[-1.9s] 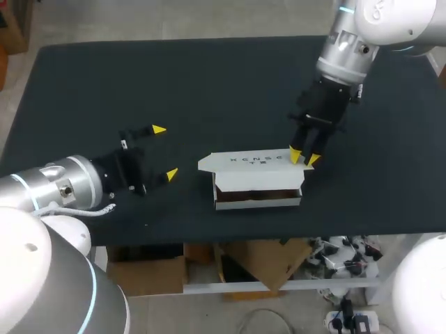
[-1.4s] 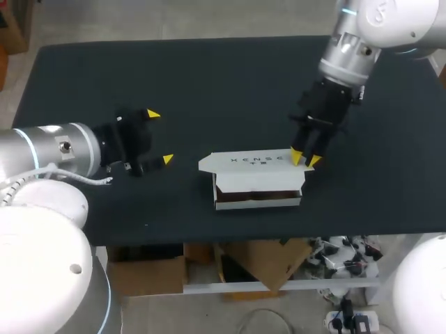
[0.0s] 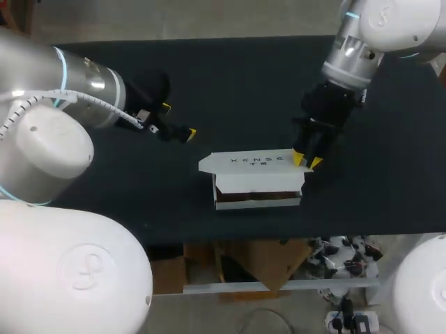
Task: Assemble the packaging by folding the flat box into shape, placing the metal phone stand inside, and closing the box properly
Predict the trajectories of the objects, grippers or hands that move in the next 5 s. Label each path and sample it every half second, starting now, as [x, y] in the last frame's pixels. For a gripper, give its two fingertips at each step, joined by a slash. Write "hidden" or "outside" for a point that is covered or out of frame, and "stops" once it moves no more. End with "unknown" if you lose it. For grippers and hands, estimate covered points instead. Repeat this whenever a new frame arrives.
left gripper: [170, 109]/[195, 134] [169, 120]/[204, 128] [175, 128]/[211, 123] [180, 132]/[216, 124] [187, 138]/[221, 127] [194, 145]/[225, 133] [201, 156]/[226, 146] [208, 166]/[226, 159] [208, 172]/[228, 166] [208, 178]/[229, 171] [209, 181]/[230, 174]
right gripper: [298, 166]/[310, 168] [298, 167]/[311, 170] [299, 168]/[311, 170] [300, 169]/[311, 172] [300, 169]/[312, 173] [301, 170]/[312, 174] [301, 171]/[312, 175] [300, 173]/[311, 176] [300, 175]/[311, 178] stops

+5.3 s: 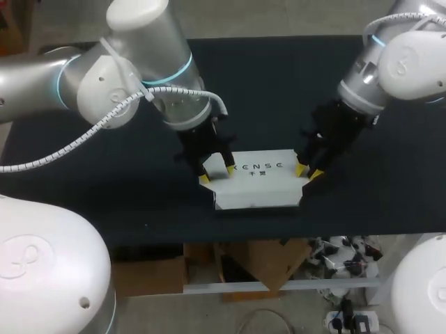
left gripper: [209, 183]/[231, 175] [209, 185]/[231, 177] [209, 186]/[231, 180] [208, 187]/[231, 181] [208, 188]/[232, 181] [208, 188]/[232, 181] [208, 188]/[233, 182] [206, 188]/[229, 182] [205, 189]/[226, 182] stops

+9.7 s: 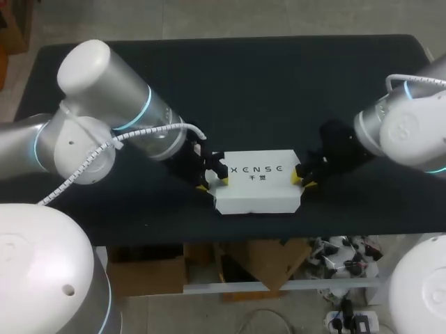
left gripper: [207, 191]/[227, 185] [208, 191]/[227, 184] [209, 191]/[228, 184] [210, 191]/[229, 184] [210, 191]/[230, 184] [210, 191]/[231, 184] [211, 191]/[232, 183] [211, 190]/[232, 182] [211, 189]/[233, 180] [211, 187]/[233, 177] [211, 186]/[234, 176]
right gripper: [293, 184]/[305, 187] [293, 184]/[304, 188] [291, 183]/[302, 187] [291, 182]/[302, 186] [289, 180]/[300, 186] [288, 178]/[300, 185] [288, 178]/[300, 184] [288, 176]/[300, 183] [288, 175]/[300, 182] [288, 173]/[300, 179] [287, 172]/[300, 178]

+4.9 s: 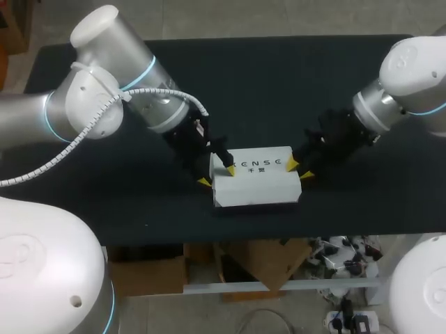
left gripper: [211, 186]/[233, 176] [212, 185]/[234, 176] [212, 184]/[234, 175] [211, 183]/[233, 173] [211, 182]/[232, 171] [211, 179]/[232, 169] [211, 177]/[232, 168] [211, 177]/[232, 167] [210, 175]/[232, 166] [210, 174]/[231, 164] [212, 171]/[233, 162]
right gripper: [287, 172]/[300, 178] [288, 171]/[300, 178] [287, 170]/[300, 177] [287, 169]/[300, 175] [286, 166]/[300, 173] [286, 165]/[299, 171] [286, 163]/[299, 169] [285, 162]/[299, 169] [285, 161]/[299, 168] [285, 159]/[300, 166] [287, 157]/[301, 164]

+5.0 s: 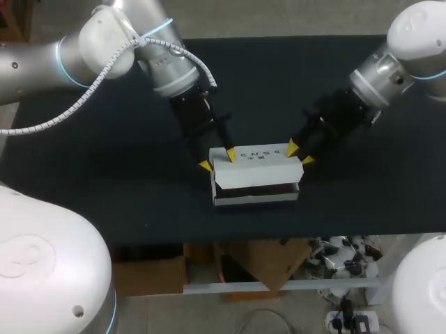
left gripper: [212, 171]/[233, 162] [212, 170]/[233, 162] [212, 169]/[233, 161] [211, 167]/[232, 159] [211, 166]/[231, 157] [211, 164]/[231, 156] [211, 162]/[231, 154] [210, 160]/[231, 153] [210, 160]/[230, 152] [210, 161]/[230, 154] [210, 164]/[230, 157]
right gripper: [287, 157]/[301, 164] [287, 155]/[301, 162] [286, 154]/[300, 161] [284, 153]/[299, 159] [284, 152]/[299, 158] [284, 151]/[299, 157] [283, 149]/[298, 156] [282, 149]/[298, 155] [282, 149]/[298, 156] [282, 151]/[298, 157] [283, 153]/[298, 159]

